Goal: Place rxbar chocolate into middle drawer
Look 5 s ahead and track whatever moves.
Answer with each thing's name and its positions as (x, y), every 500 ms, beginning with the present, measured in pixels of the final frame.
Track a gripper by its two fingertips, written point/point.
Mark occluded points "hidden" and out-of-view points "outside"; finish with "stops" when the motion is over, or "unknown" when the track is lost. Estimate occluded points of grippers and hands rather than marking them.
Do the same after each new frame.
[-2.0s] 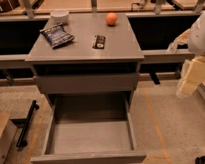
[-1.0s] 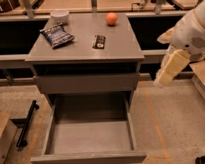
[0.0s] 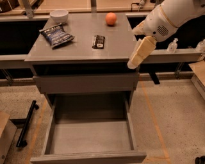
robot gripper: (131, 66)/(133, 31) (126, 66)/(131, 32) (114, 60)/(123, 31) (104, 54)/(118, 28) (100, 50)/(117, 26) (98, 52)/(115, 31) (94, 52)/(111, 34) (90, 49)/(107, 34) (86, 47)/(102, 33) (86, 46)/(99, 35) (87, 44)/(97, 37)

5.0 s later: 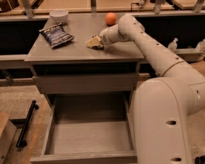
black rxbar chocolate bar: (98, 43) (98, 43) (99, 43) (104, 36) (108, 45) (110, 62) (109, 72) (108, 73) (105, 85) (100, 103) (99, 110)
robot gripper: (87, 44)/(97, 37) (90, 41)/(93, 38) (91, 41)/(94, 37) (95, 34)/(98, 30) (98, 43)/(100, 38) (99, 60)/(101, 55) (99, 70)/(100, 65) (97, 71)/(99, 66) (95, 83)/(97, 78) (92, 101)/(94, 96) (92, 108)/(93, 103)

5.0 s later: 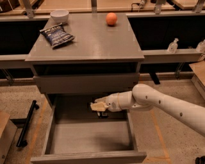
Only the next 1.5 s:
black rxbar chocolate bar: (99, 110) (97, 113) (94, 120) (94, 130)
robot gripper: (92, 108)/(93, 103) (89, 110)/(91, 106) (87, 118)/(89, 113) (88, 127)/(89, 123)

